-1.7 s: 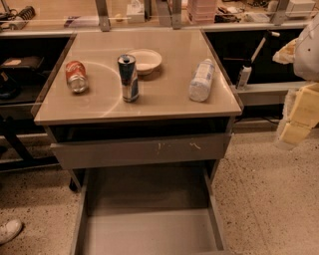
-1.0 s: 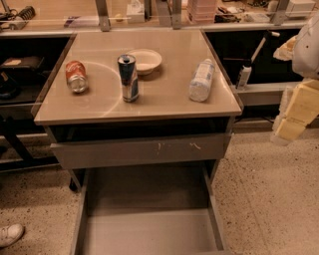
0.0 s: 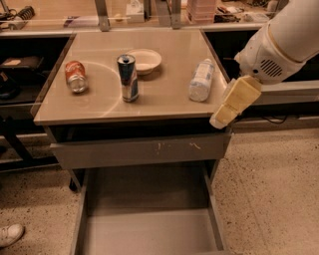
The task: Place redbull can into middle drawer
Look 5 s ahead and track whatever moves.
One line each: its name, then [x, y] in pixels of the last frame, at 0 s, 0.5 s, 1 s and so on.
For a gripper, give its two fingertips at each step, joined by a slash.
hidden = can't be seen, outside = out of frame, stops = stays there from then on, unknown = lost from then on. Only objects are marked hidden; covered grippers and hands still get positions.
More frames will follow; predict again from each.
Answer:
robot gripper: [215, 125]/[219, 112] [209, 124]/[214, 111] [190, 122]/[195, 108] [172, 120]/[178, 106] [159, 113]/[165, 98] [141, 104]/[147, 89] [134, 101]/[141, 87] [133, 99]/[139, 85] [131, 96]/[136, 82] [127, 94]/[132, 80] [117, 97]/[123, 82]

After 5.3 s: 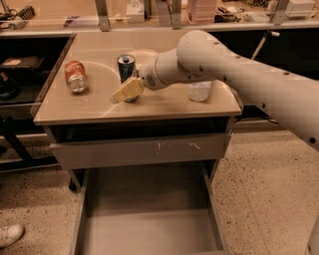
blue and silver Red Bull can: [129, 78] [128, 78] [128, 78] [128, 80] [128, 84] [133, 91] [138, 98] [147, 109] [156, 131] [154, 142] [155, 160]
robot gripper: [112, 100]/[119, 85] [115, 95]/[119, 85] [119, 89]/[121, 82] [118, 90]/[121, 83] [118, 94]/[121, 87] [122, 101]/[125, 94] [126, 109]/[130, 101] [133, 120]/[138, 111] [140, 141]/[146, 132] [138, 151]/[145, 142] [139, 168]/[147, 159]

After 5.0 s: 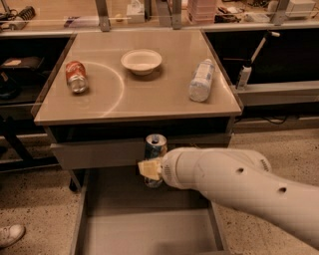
blue and silver Red Bull can: [155, 160] [157, 167] [159, 176] [156, 186] [154, 191] [148, 201] [147, 203] [152, 203] [157, 202] [161, 201] [162, 199]
robot gripper: [139, 168]/[147, 159] [142, 175]/[150, 166] [144, 183]/[152, 174] [141, 191]/[150, 182] [140, 195]/[150, 187] [136, 203]/[147, 196] [135, 205]/[149, 200] [141, 203]/[156, 200] [147, 201]/[163, 200] [151, 199]/[168, 200] [152, 198]/[169, 198]

